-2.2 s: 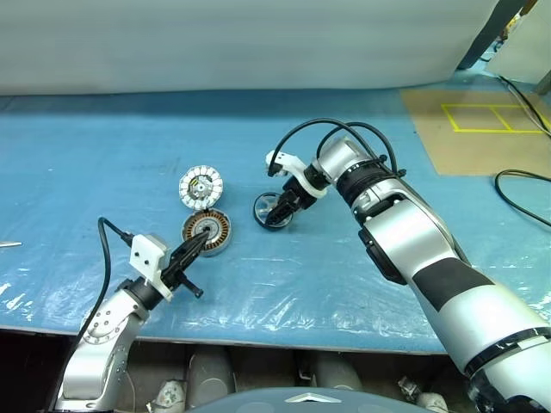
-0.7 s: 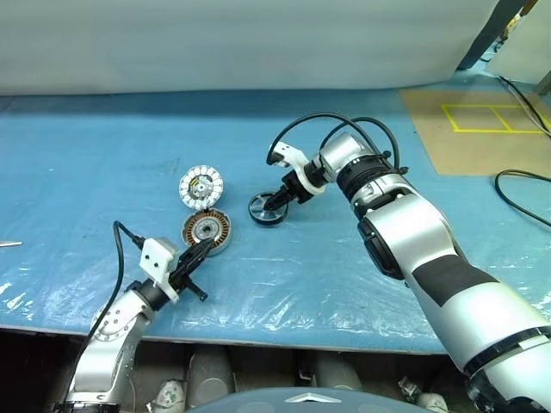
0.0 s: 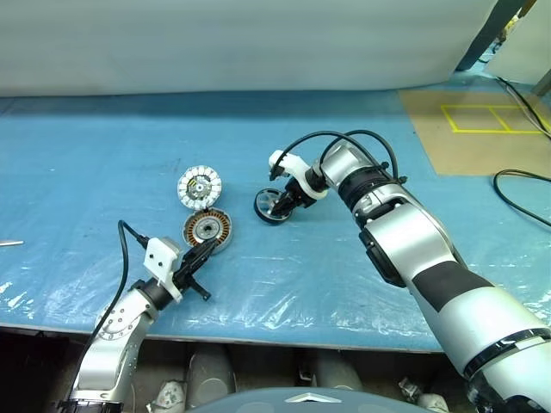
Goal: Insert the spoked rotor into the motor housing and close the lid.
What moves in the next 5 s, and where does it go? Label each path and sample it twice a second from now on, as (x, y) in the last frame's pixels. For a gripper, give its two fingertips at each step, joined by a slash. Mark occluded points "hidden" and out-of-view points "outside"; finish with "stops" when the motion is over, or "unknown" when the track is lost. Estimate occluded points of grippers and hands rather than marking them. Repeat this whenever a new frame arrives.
black spoked rotor: (273, 206) (239, 197) (204, 207) (205, 219) (208, 222) (208, 222) (208, 225) (208, 228) (207, 230) (206, 232) (207, 235)
left gripper: (215, 237)/(218, 241) (194, 236)/(197, 240) (182, 239)/(185, 242) (184, 235)/(186, 238) (185, 234)/(187, 237) (185, 234)/(187, 238) (185, 233)/(188, 236) (186, 231)/(188, 234) stops
right gripper: (272, 215)/(270, 211) (243, 207)/(242, 201) (212, 216)/(211, 210) (213, 229)/(212, 223) (215, 232)/(214, 226) (213, 229)/(212, 223) (209, 224)/(207, 219) (204, 219)/(202, 214) (201, 223)/(199, 219) (196, 235)/(195, 231) (200, 253)/(198, 248)

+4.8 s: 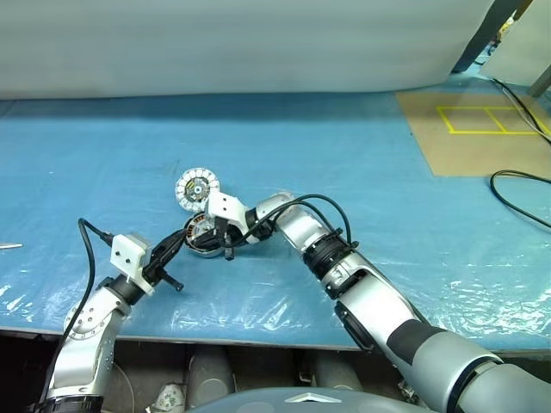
round silver motor lid: (197, 189) (204, 201) (205, 211) (206, 221) (210, 227) (209, 227) (210, 228) (209, 232) stops
left gripper: (186, 228)/(189, 231) (187, 226)/(189, 230) (183, 228)/(186, 232) (180, 230)/(182, 233) (177, 233)/(180, 236) (182, 231)/(184, 235) (178, 239)/(181, 243) (178, 239)/(180, 243) (180, 240)/(182, 244) (186, 232)/(188, 236) (192, 227)/(194, 230)
right gripper: (194, 245)/(193, 241) (208, 264)/(207, 260) (203, 259)/(201, 254) (197, 253)/(195, 249) (189, 236)/(190, 227) (189, 229)/(195, 206) (193, 240)/(200, 207) (195, 242)/(200, 213) (194, 246)/(198, 217) stops

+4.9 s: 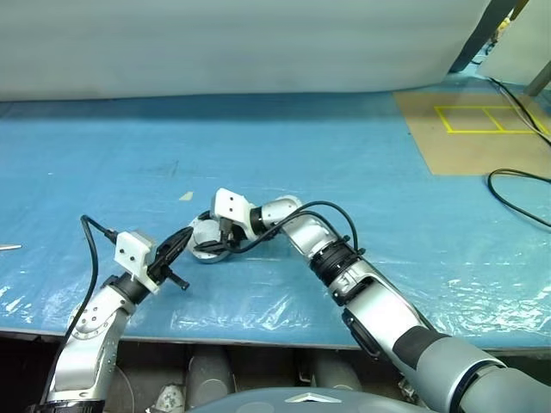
round motor housing: (211, 240) (211, 238) (211, 237) (211, 237) (212, 237) (207, 235) (201, 233) (204, 219) (218, 188) (213, 174) (198, 176)
round silver motor lid: (211, 236) (210, 233) (211, 231) (211, 231) (212, 231) (206, 231) (200, 230) (202, 215) (217, 184) (212, 170) (197, 172)
left gripper: (191, 226)/(194, 230) (194, 228)/(196, 232) (198, 227)/(201, 230) (201, 226)/(203, 229) (203, 225)/(206, 228) (199, 219)/(201, 223) (193, 212)/(196, 216) (165, 203)/(168, 207) (158, 192)/(159, 198) (178, 181)/(179, 191) (189, 172)/(190, 187)
right gripper: (193, 249)/(197, 218) (193, 245)/(198, 215) (198, 241)/(206, 214) (212, 236)/(223, 216) (226, 231)/(240, 218) (217, 231)/(224, 230) (211, 229)/(216, 231) (213, 215)/(217, 221) (225, 187)/(228, 196) (222, 174)/(225, 184) (210, 177)/(215, 186)

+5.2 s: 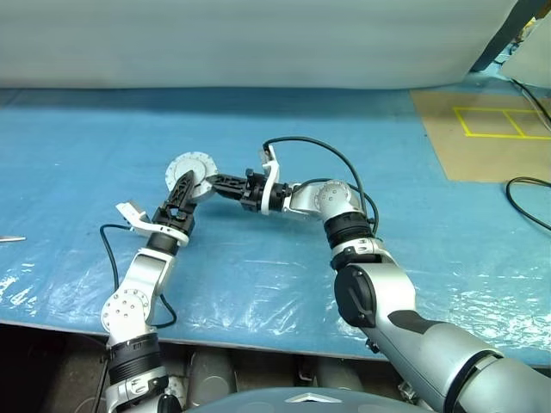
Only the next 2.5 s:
round motor housing: (192, 179) (191, 180) (188, 180) (153, 178) (148, 178) (137, 184)
round silver motor lid: (191, 175) (190, 176) (188, 176) (152, 175) (147, 175) (135, 180)
left gripper: (192, 170)/(193, 186) (190, 169)/(191, 185) (185, 168)/(186, 184) (148, 167)/(151, 183) (136, 168)/(141, 183) (85, 187)/(96, 203)
right gripper: (205, 179)/(211, 188) (205, 180)/(211, 190) (201, 174)/(212, 192) (199, 169)/(209, 183) (201, 167)/(210, 182) (201, 171)/(208, 179)

